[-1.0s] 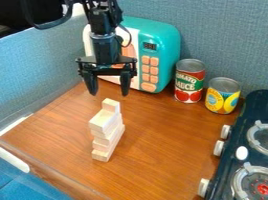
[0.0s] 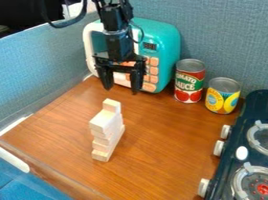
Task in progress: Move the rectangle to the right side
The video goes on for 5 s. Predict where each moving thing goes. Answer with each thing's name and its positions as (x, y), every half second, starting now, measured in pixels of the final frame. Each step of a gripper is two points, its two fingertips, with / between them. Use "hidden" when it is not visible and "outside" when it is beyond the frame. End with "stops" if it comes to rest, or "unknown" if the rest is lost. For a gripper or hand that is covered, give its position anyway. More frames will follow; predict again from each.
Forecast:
rectangular wooden block: (105, 120) (105, 120) (105, 120) (104, 120) (103, 120) (102, 119) (109, 116) (119, 111) (136, 123) (131, 144) (137, 150)
small wooden block: (111, 106) (111, 106) (111, 106) (110, 106) (109, 106) (107, 106) (116, 102) (127, 97) (145, 109) (141, 130) (146, 136)
black robot gripper: (108, 89)/(135, 94) (97, 95)/(126, 100) (91, 96)/(121, 101) (92, 105)/(120, 111) (93, 110)/(119, 115) (95, 111)/(117, 114) (105, 107)/(124, 111) (117, 102)/(135, 108) (136, 113)/(152, 122) (132, 134)/(146, 143) (135, 136)/(150, 147)

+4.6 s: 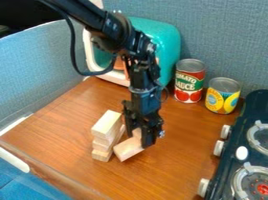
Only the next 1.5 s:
rectangular wooden block: (131, 148) (138, 150) (146, 152) (152, 153)
small wooden block: (140, 135) (147, 137) (155, 138) (161, 140)
black robot gripper: (131, 138)/(145, 147) (136, 135)/(152, 147) (142, 132)/(158, 146) (147, 129)/(163, 145)

